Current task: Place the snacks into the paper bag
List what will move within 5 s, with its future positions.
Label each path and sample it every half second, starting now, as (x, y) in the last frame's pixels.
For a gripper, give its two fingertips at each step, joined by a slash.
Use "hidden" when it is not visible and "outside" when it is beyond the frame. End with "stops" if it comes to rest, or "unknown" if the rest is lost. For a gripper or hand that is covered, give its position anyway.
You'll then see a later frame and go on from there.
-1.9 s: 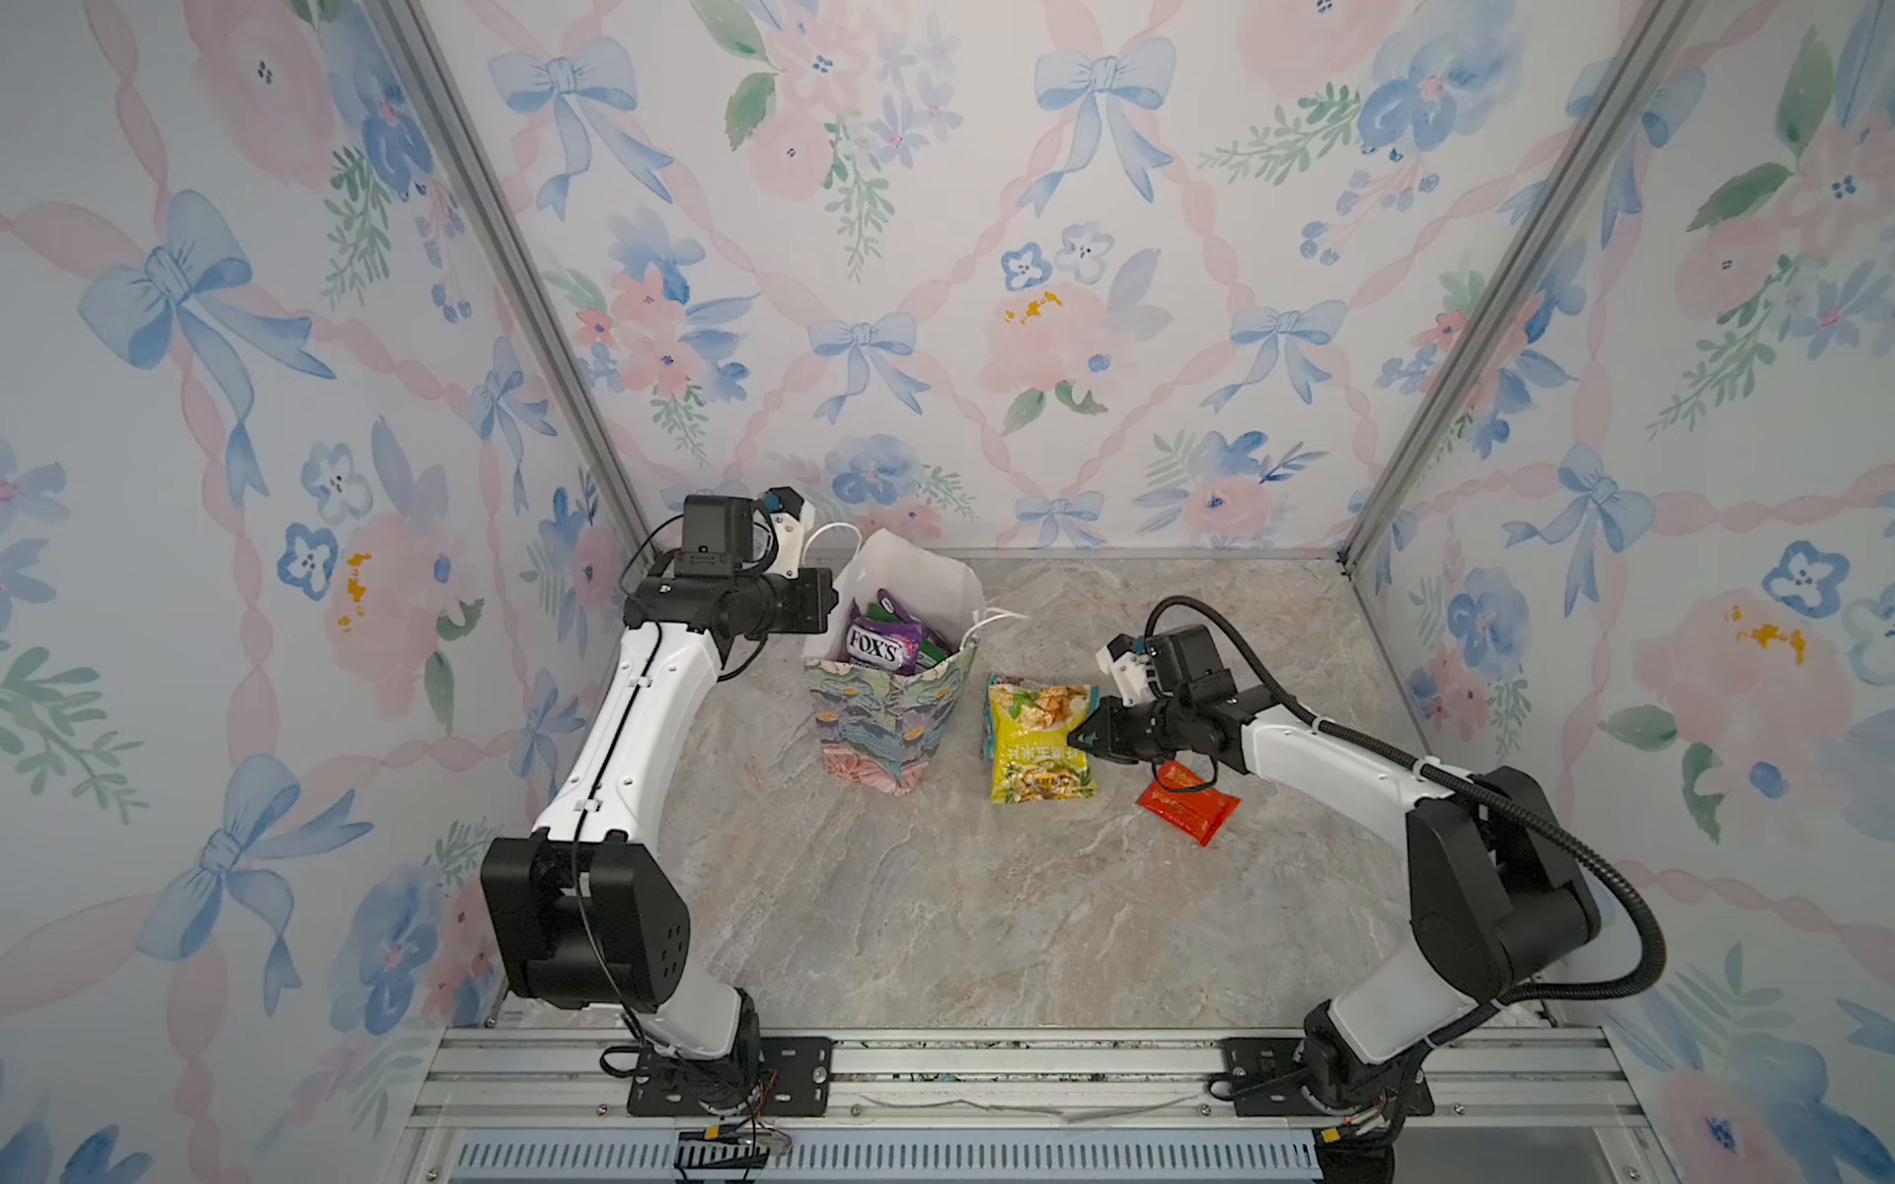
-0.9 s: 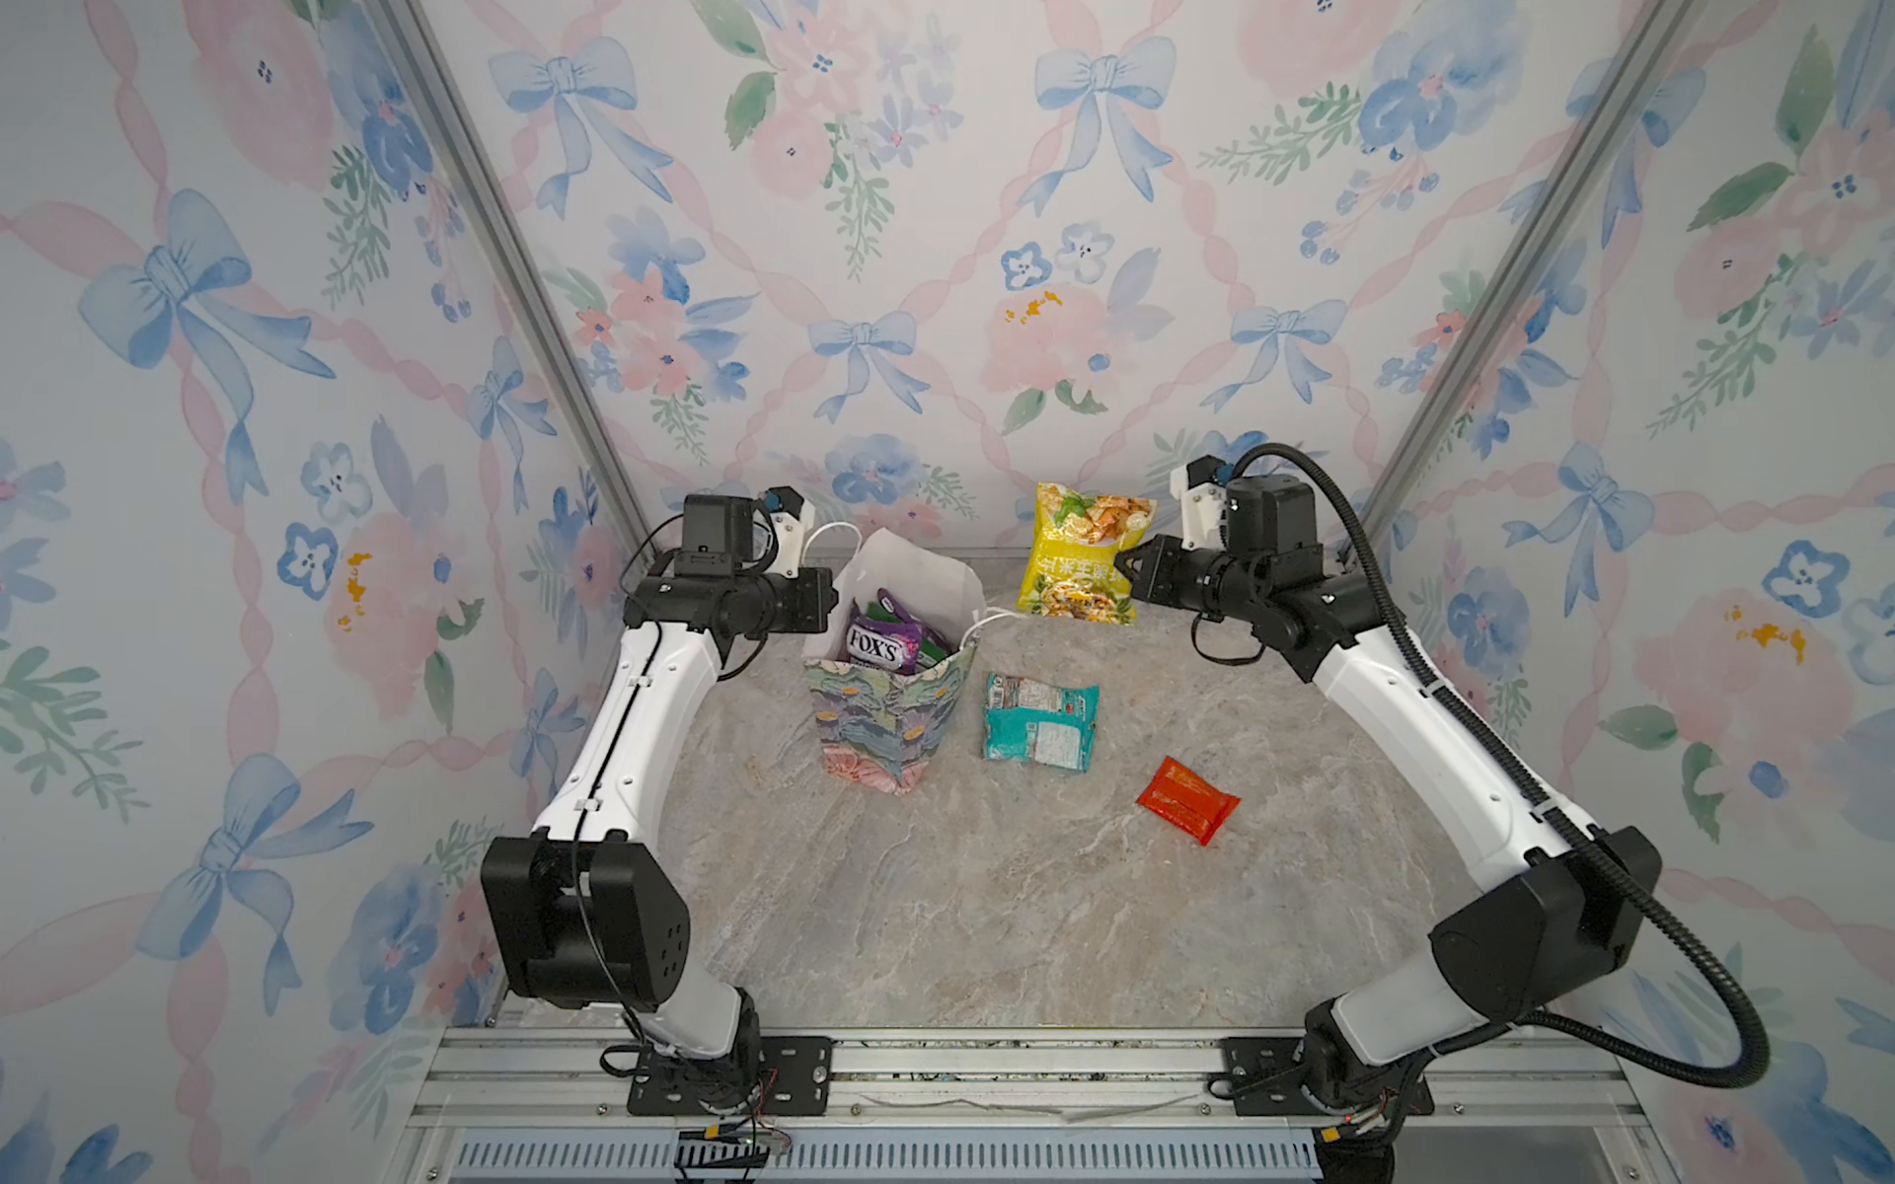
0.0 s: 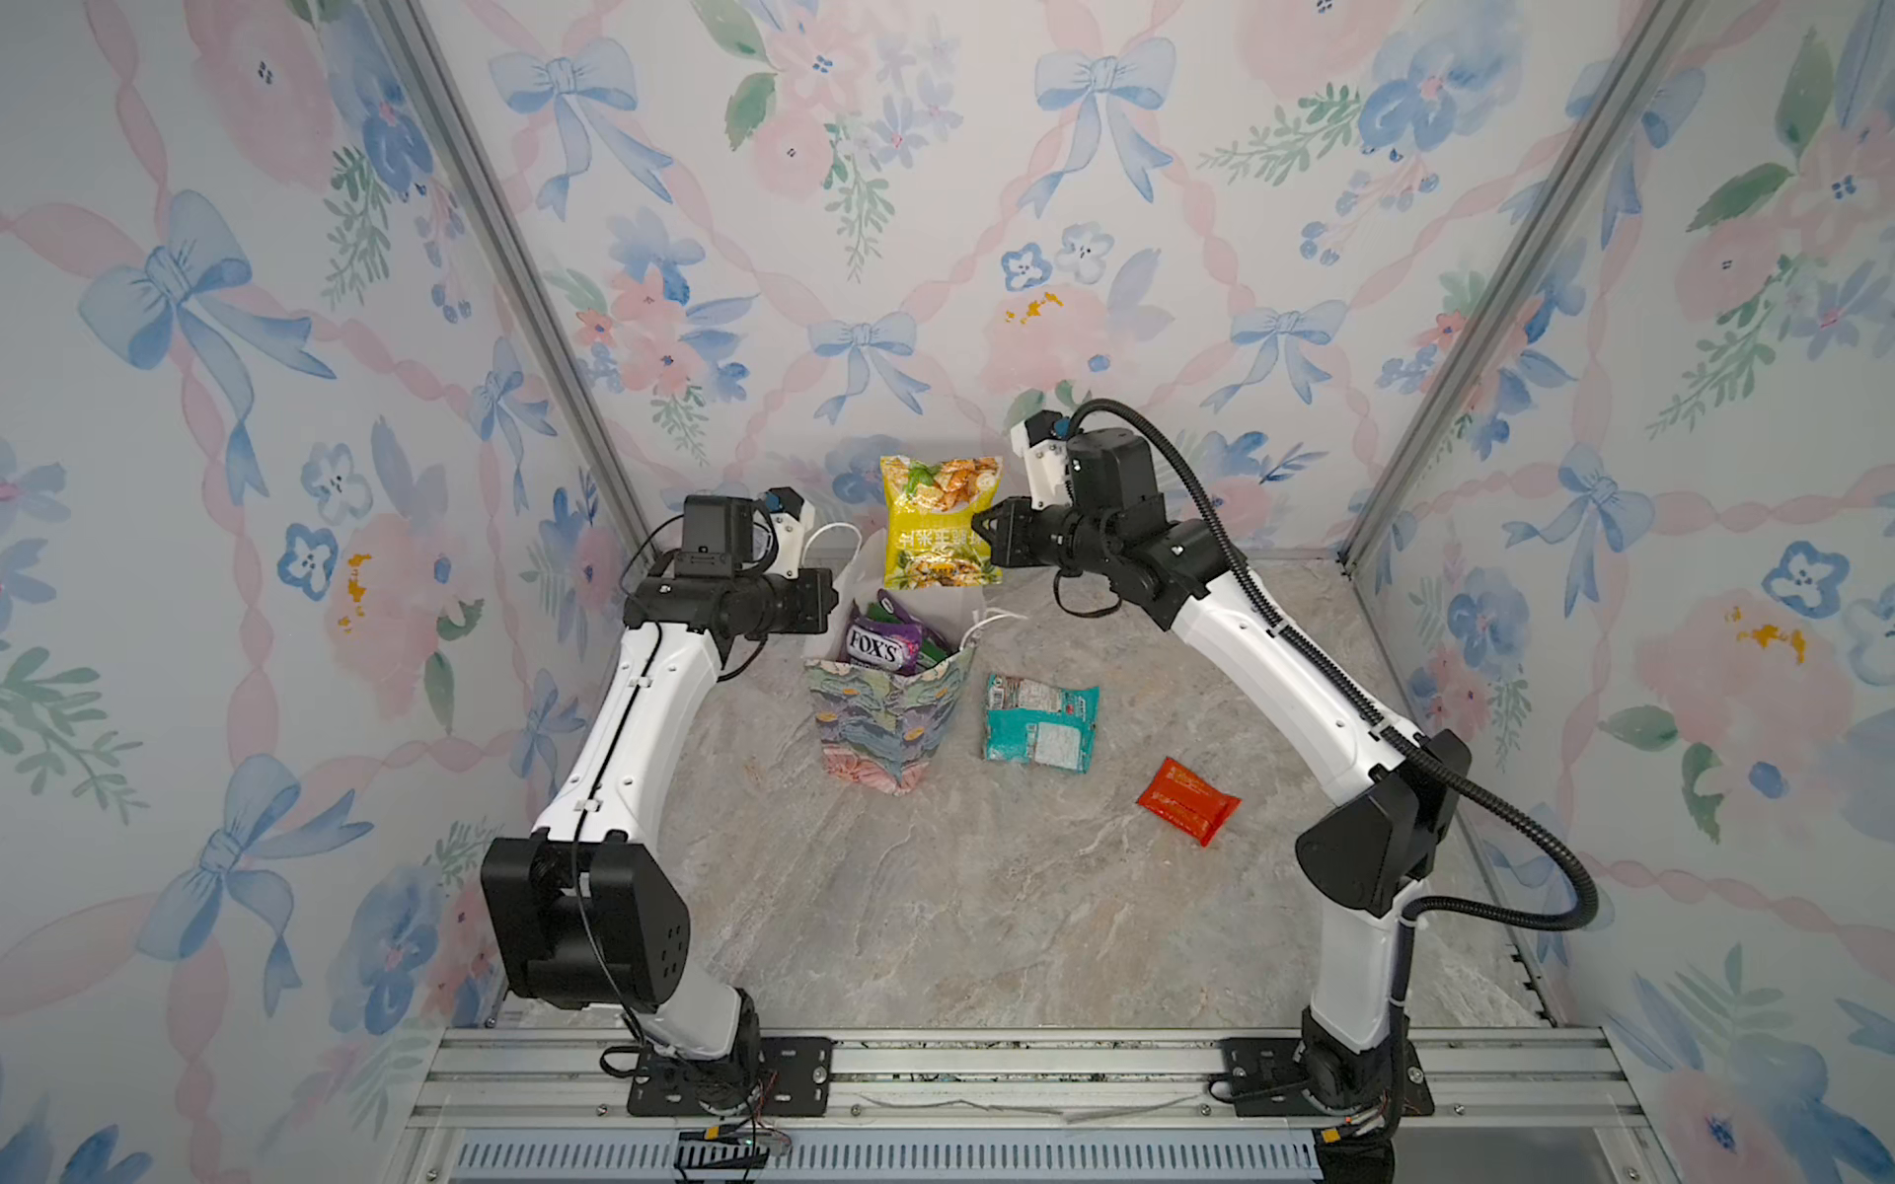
yellow snack bag: (939, 521) (912, 556) (906, 604) (894, 624) (886, 641) (879, 648) (888, 648) stops
robot's right gripper: (975, 522)/(977, 522) (946, 557)/(948, 557) (941, 603)/(943, 603) (926, 600)/(969, 600) (917, 575)/(953, 562) (883, 636)/(909, 622) (876, 622)/(903, 610) (879, 626)/(913, 612) (923, 529)/(978, 511) (1082, 616)/(1145, 621) (1092, 687)/(1137, 702)

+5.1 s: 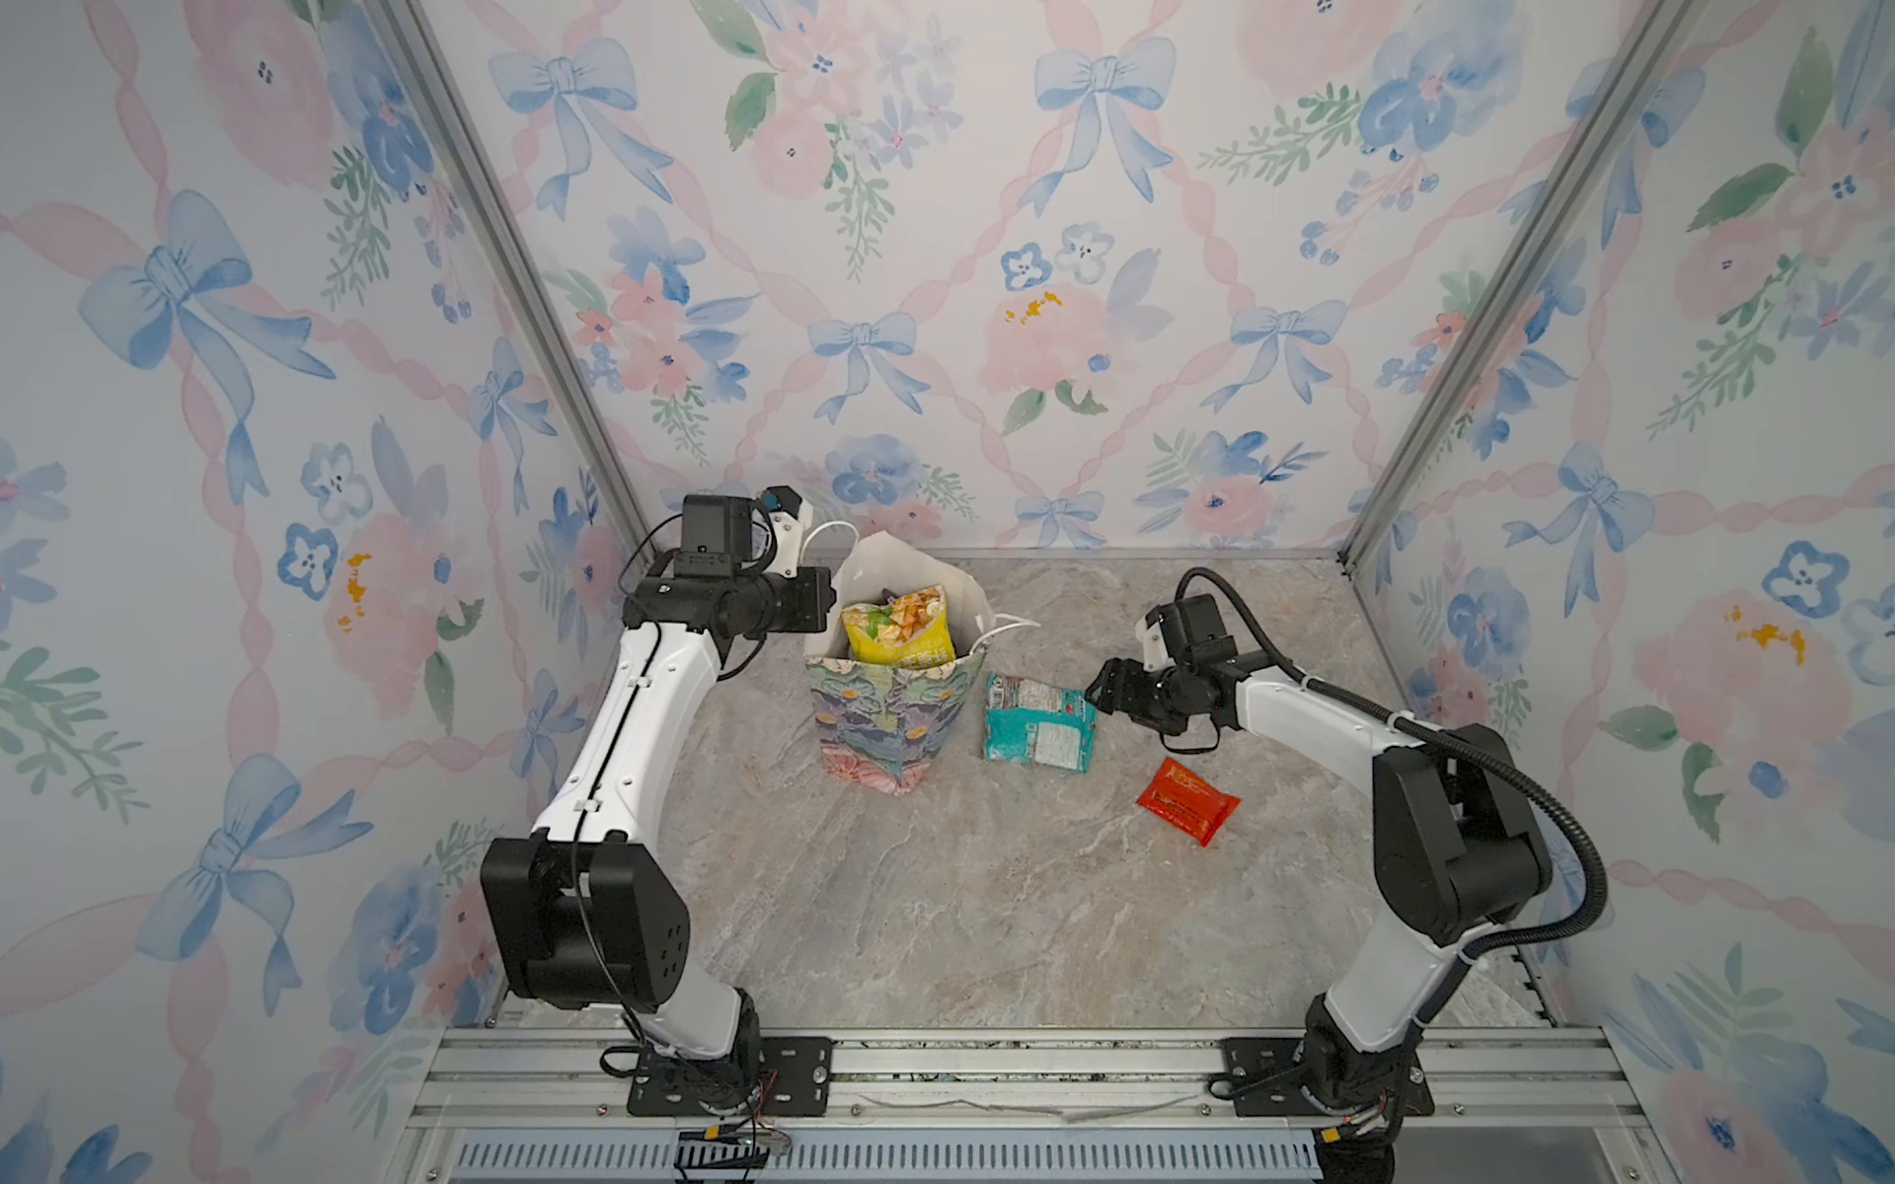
teal snack packet: (1039, 722) (1039, 722) (1037, 722) (1043, 718) (1062, 676) (1072, 616) (1036, 524) (953, 509) (925, 580) (908, 611) (901, 623)
robot's right gripper: (1087, 696)/(1129, 711) (1074, 711)/(1110, 728) (1064, 720)/(1085, 731) (1080, 717)/(1081, 717) (1079, 667)/(1080, 667) (1087, 600)/(1088, 600) (1065, 511)/(1066, 511) (983, 498)/(985, 497) (942, 570)/(944, 569) (924, 610)/(926, 609) (899, 606)/(921, 588)

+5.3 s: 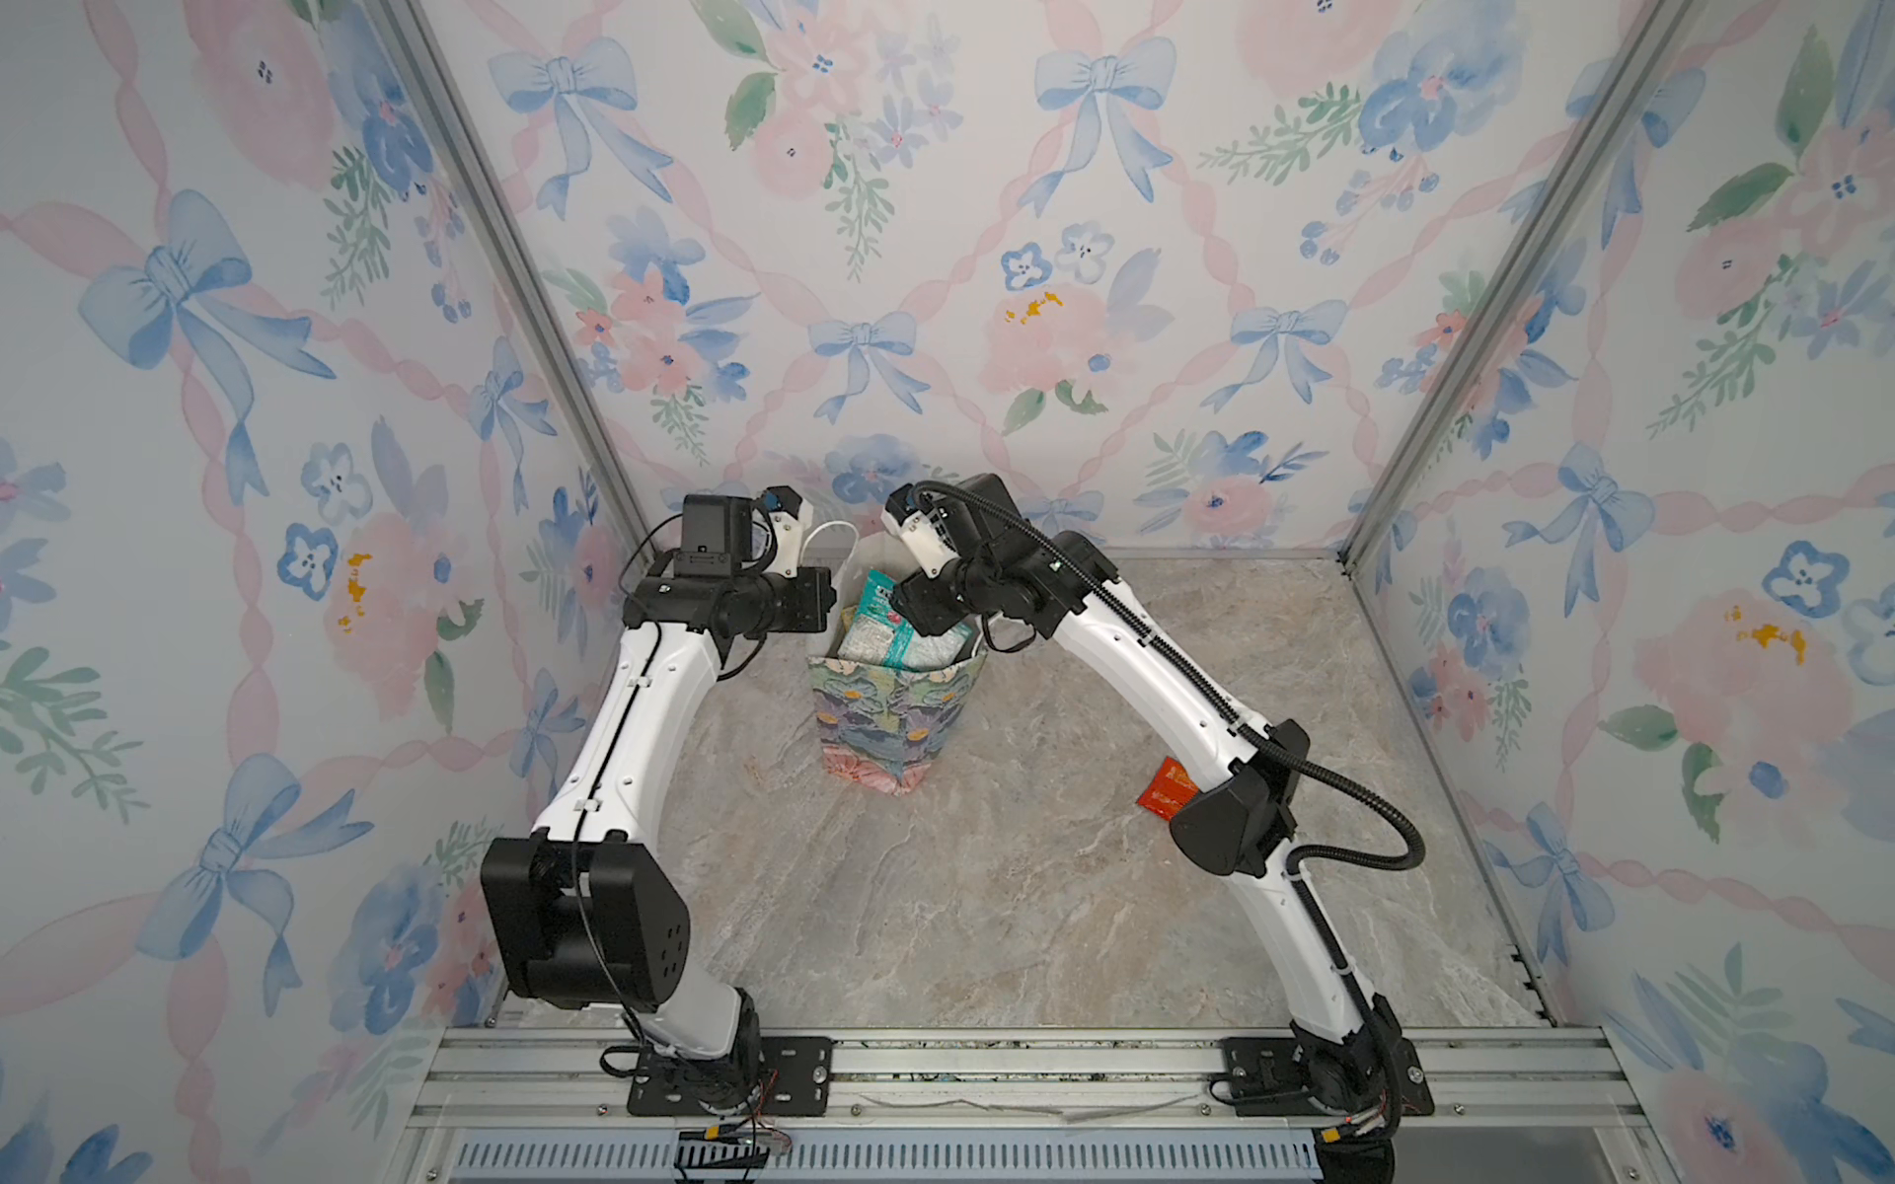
robot's right gripper: (893, 602)/(927, 577) (891, 566)/(919, 544) (882, 613)/(902, 597) (877, 622)/(898, 609) (870, 587)/(919, 558) (970, 571)/(1040, 541) (1171, 727)/(1242, 744) (1172, 790)/(1237, 821) (1166, 791)/(1226, 825) (1175, 797)/(1206, 814) (1171, 792)/(1179, 795)

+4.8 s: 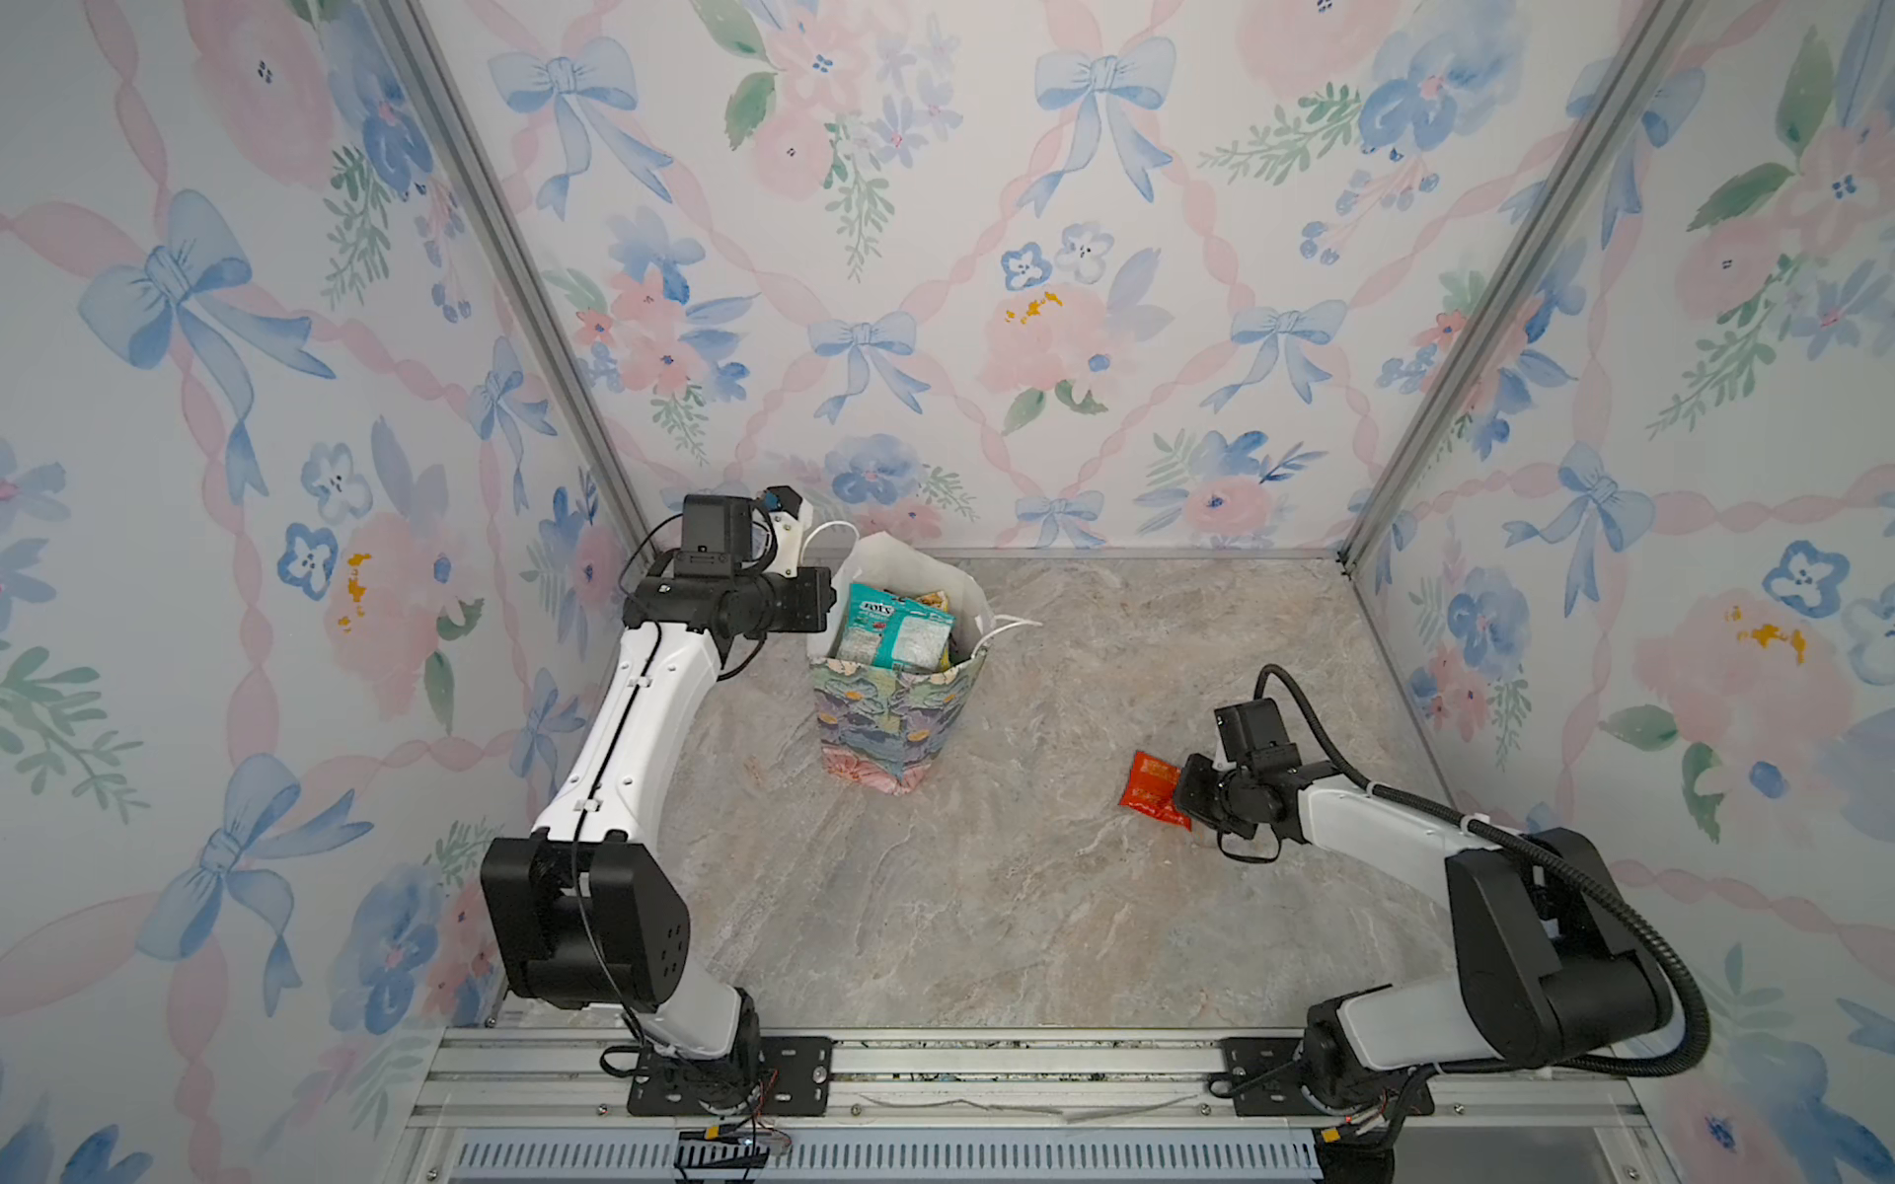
red snack packet: (1164, 790) (1138, 753) (1093, 595) (1012, 525) (961, 598) (921, 657) stops
robot's left gripper: (835, 592)/(835, 592) (835, 592)/(835, 592) (835, 592)/(835, 592) (835, 592)/(835, 592) (835, 592)/(835, 592) (835, 592)/(835, 592) (801, 596)/(861, 596) (794, 616)/(864, 621) (725, 654)/(807, 660) (698, 731)/(772, 711) (699, 744)/(771, 727)
robot's right gripper: (1174, 796)/(1188, 803) (1155, 766)/(1162, 769) (1116, 585)/(1123, 587) (1012, 518)/(1019, 518) (925, 587)/(935, 584) (898, 597)/(957, 573) (999, 526)/(1068, 511) (1072, 525)/(1143, 520) (1156, 612)/(1232, 613) (1219, 704)/(1298, 705) (1223, 735)/(1297, 739)

